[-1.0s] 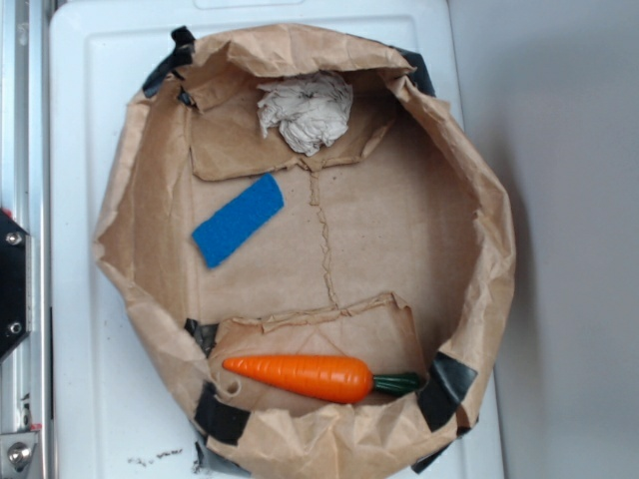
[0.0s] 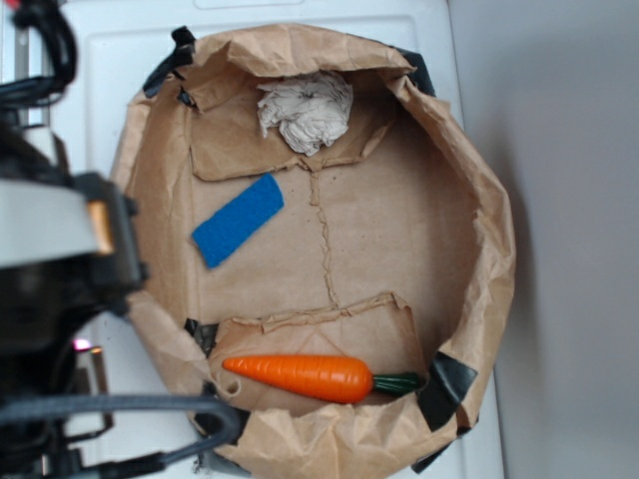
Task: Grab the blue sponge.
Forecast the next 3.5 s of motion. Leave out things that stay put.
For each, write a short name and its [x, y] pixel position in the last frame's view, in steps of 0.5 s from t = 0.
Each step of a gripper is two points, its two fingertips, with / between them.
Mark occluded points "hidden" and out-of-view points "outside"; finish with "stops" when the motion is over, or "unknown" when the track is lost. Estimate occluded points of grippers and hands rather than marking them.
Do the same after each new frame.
robot's right gripper: [58, 235]/[81, 396] [166, 198]/[196, 337] [171, 197]/[202, 337] [245, 206]/[273, 314] [254, 192]/[292, 283] [239, 156]/[287, 238] [221, 164]/[270, 235] [225, 188]/[267, 248]

